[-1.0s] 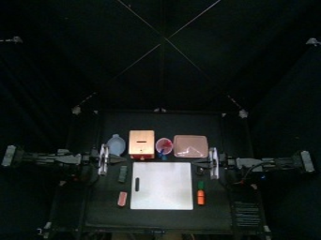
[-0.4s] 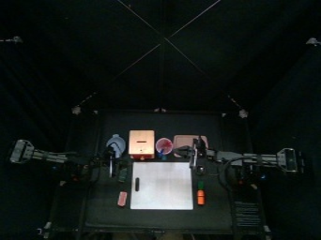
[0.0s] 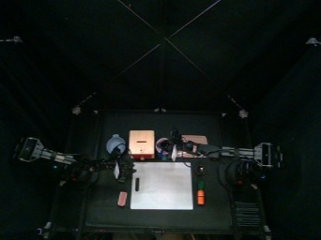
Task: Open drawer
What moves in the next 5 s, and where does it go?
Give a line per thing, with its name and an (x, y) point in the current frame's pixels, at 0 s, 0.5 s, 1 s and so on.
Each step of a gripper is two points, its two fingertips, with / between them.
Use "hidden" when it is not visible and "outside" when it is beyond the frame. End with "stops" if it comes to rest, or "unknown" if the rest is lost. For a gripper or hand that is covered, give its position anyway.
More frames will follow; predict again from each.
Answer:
wooden drawer with red front: (142, 150) (142, 150) (142, 150) (142, 150) (142, 150) (142, 150) (141, 153) (141, 158) (141, 159) stops
robot's left gripper: (134, 165)/(136, 172) (137, 162)/(142, 166) (139, 158)/(145, 160) (139, 157)/(146, 158) (141, 157)/(147, 157) (140, 160)/(145, 161) (140, 166)/(145, 166) (139, 170)/(145, 171) (139, 173)/(144, 173) stops
robot's right gripper: (159, 145)/(159, 145) (143, 140)/(143, 140) (140, 136)/(140, 136) stops

